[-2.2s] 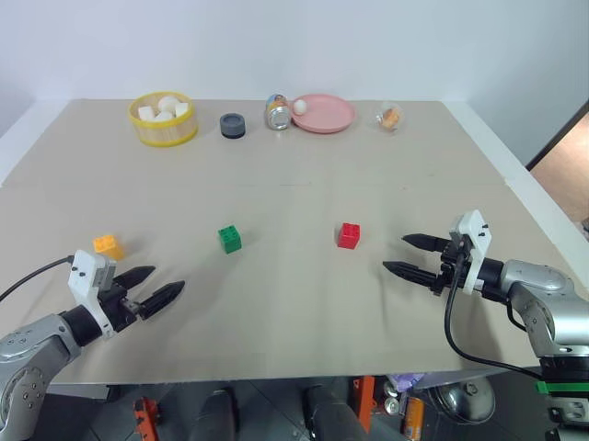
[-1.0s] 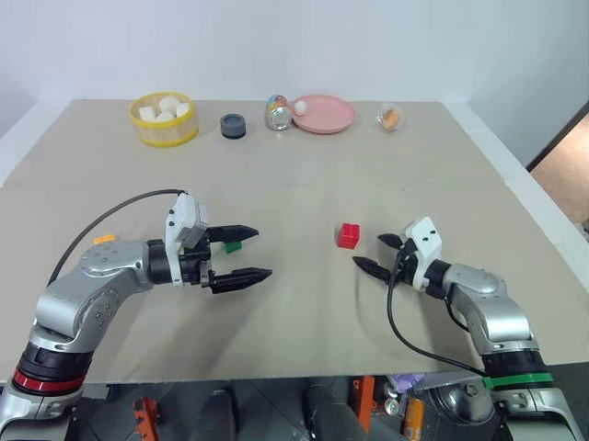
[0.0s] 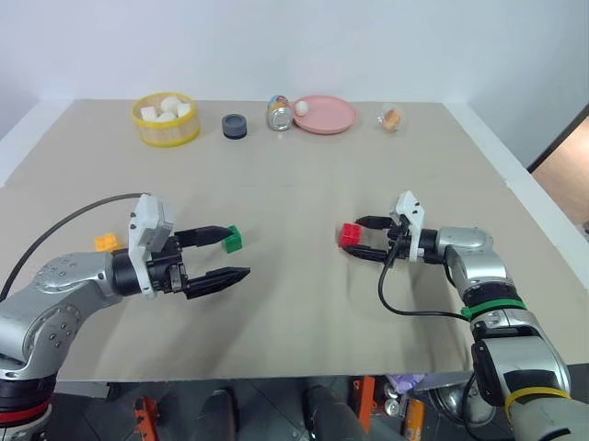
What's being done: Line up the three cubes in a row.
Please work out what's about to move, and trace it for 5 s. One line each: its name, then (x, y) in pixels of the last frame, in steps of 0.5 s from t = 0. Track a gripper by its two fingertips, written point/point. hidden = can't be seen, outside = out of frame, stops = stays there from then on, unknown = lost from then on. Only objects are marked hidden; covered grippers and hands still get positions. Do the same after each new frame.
red cube: (350, 235) (344, 240) (341, 243) (330, 272) (334, 283) (339, 284) stops
left gripper: (234, 232)/(250, 270) (224, 237)/(243, 274) (214, 241)/(234, 278) (202, 247)/(221, 284) (202, 249)/(221, 288) (202, 247)/(220, 284) (201, 245)/(220, 281) (200, 243)/(220, 278) (198, 241)/(218, 275) (184, 279)/(208, 307) (190, 266)/(215, 289)
right gripper: (354, 221)/(341, 247) (347, 236)/(331, 259) (344, 239)/(330, 255) (332, 262)/(321, 286) (335, 272)/(325, 296) (339, 273)/(330, 297) (336, 270)/(332, 301) (331, 266)/(335, 306) (365, 259)/(367, 295) (395, 177)/(387, 208) (368, 175)/(363, 207)

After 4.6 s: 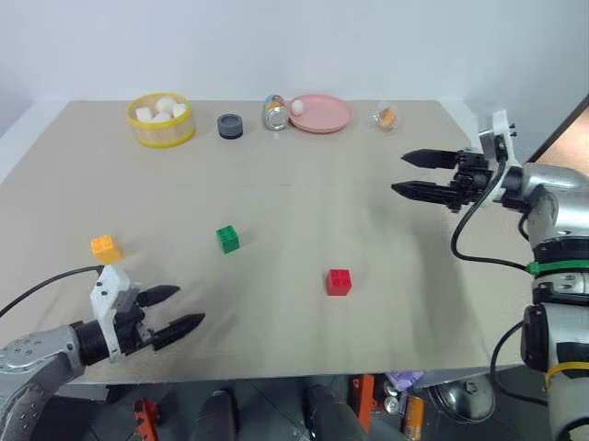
green cube: (227, 239) (231, 238) (234, 237) (235, 235) (246, 238) (272, 259) (286, 280) (288, 284) stops
yellow cube: (106, 249) (110, 247) (115, 245) stops
left gripper: (180, 289)/(205, 315) (192, 260)/(218, 282) (214, 239)/(237, 260) (228, 234)/(243, 249) (240, 238)/(251, 250) (265, 255)/(273, 272) (279, 274)/(284, 292) (281, 277)/(286, 296) (283, 275)/(288, 295) (282, 273)/(287, 296) (277, 270)/(279, 302)
right gripper: (400, 157)/(390, 186) (360, 179)/(356, 213) (345, 188)/(342, 223) (347, 188)/(342, 223) (346, 187)/(342, 222) (348, 185)/(344, 221) (361, 207)/(360, 244) (372, 224)/(372, 264) (374, 229)/(376, 270) (375, 229)/(376, 270) (375, 224)/(375, 265)

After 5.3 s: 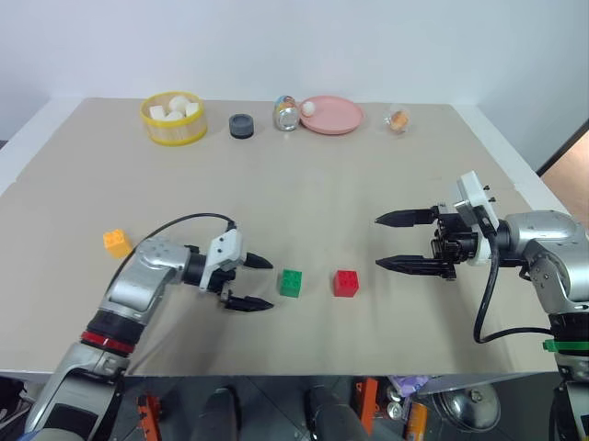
yellow cube: (117, 243) (117, 243) (119, 242) (125, 239) (131, 236) (153, 231) (223, 238) (232, 278) (234, 282) (236, 282) (239, 280)
left gripper: (273, 267)/(274, 306) (217, 246)/(237, 276) (172, 254)/(202, 266) (148, 247)/(176, 252) (124, 239)/(150, 239) (147, 234)/(165, 237) (216, 237)/(232, 251) (225, 273)/(236, 292) (229, 276)/(237, 296) (231, 275)/(239, 296) (233, 273)/(241, 293)
right gripper: (375, 220)/(375, 262) (362, 217)/(365, 260) (351, 220)/(355, 263) (351, 221)/(353, 262) (350, 221)/(351, 262) (349, 220)/(351, 261) (350, 217)/(352, 259) (358, 223)/(359, 266) (363, 232)/(365, 277) (363, 230)/(364, 275) (363, 227)/(364, 272)

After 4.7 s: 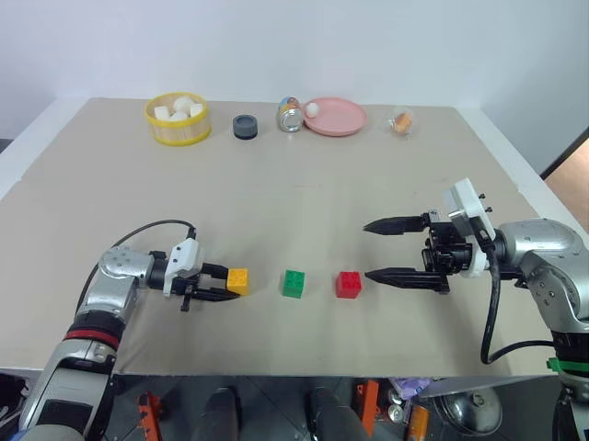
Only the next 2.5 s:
left gripper: (232, 274)/(240, 295) (235, 272)/(242, 292) (236, 268)/(239, 294) (236, 266)/(236, 304) (206, 232)/(218, 264) (155, 176)/(187, 187)
right gripper: (363, 228)/(364, 274) (363, 226)/(364, 271) (363, 222)/(364, 267) (362, 219)/(364, 264) (367, 206)/(362, 247) (375, 185)/(359, 218)

